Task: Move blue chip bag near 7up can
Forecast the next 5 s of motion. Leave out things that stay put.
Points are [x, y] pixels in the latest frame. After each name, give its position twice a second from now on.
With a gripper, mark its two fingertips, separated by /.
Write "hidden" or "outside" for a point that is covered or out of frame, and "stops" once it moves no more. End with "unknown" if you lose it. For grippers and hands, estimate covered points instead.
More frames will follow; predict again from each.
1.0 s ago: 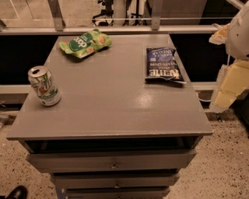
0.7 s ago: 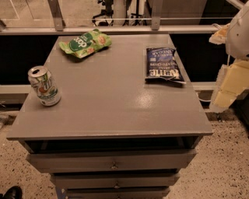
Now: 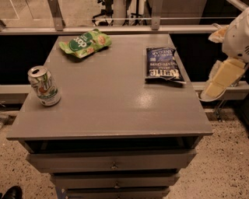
blue chip bag: [163, 65] [163, 65] [163, 65] [163, 65] [161, 63] [155, 62] [141, 63] [127, 65] [108, 70] [90, 79] [73, 89]
robot gripper: [204, 97]/[210, 38] [191, 89]/[203, 43] [179, 81]/[197, 47] [171, 82]/[189, 54] [167, 77]/[178, 61] [162, 71]/[165, 65] [149, 69]/[151, 64] [136, 67]/[137, 63] [119, 69]/[121, 65] [101, 78]/[102, 74] [82, 89]/[84, 84]

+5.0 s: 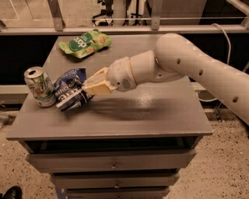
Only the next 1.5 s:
blue chip bag: [73, 89] [70, 93] stops
7up can: [40, 87] [35, 87] stops
robot gripper: [82, 89]/[84, 84] [78, 99]/[81, 82] [94, 102]/[99, 66] [111, 100]/[115, 54]

